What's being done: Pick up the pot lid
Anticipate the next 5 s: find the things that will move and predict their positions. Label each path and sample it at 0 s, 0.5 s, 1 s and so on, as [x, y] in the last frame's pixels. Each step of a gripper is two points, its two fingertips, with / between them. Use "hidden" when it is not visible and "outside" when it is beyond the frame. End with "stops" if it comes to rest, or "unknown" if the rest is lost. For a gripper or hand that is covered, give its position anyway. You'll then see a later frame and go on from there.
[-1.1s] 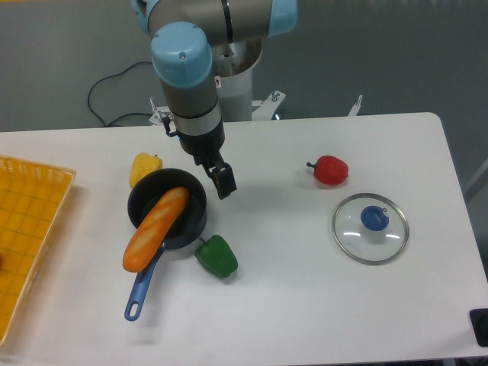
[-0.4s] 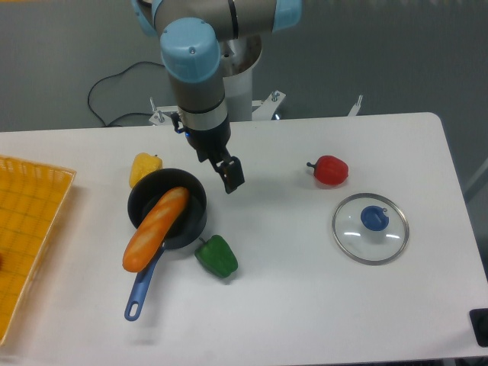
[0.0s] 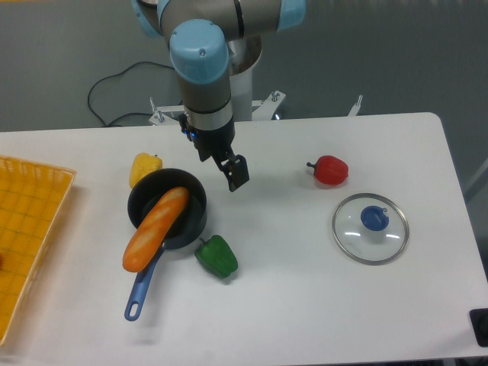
gripper: [235, 187]/[207, 160] [234, 188]/[207, 160] [257, 187]/[229, 159] [292, 191]/[265, 161] [327, 200]/[302, 169] [351, 214]/[326, 182] [368, 223]/[341, 193] [380, 230]/[353, 200] [387, 229]/[361, 199] [391, 238]/[365, 208] [391, 240]/[366, 210]

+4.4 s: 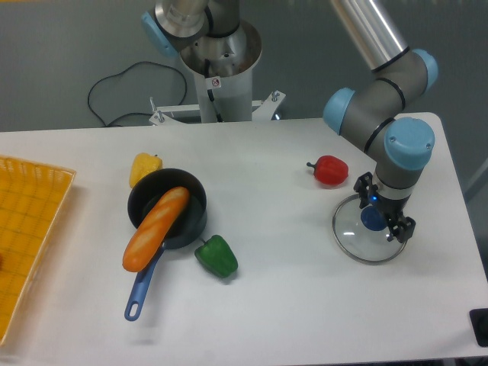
glass pot lid with blue knob: [371, 229] [371, 229] [371, 229] [371, 230] [371, 230] [372, 231] [370, 231] [366, 230] [353, 228] [328, 221] [310, 219]
gripper: [390, 236]/[364, 207] [392, 240]/[366, 211] [390, 239]/[364, 209] [391, 233]/[368, 206] [391, 233]/[368, 206] [388, 232]/[368, 210] [384, 230]/[369, 214] [377, 227]/[365, 213] [369, 228]/[357, 214] [337, 217]/[325, 202] [320, 217]/[308, 202]

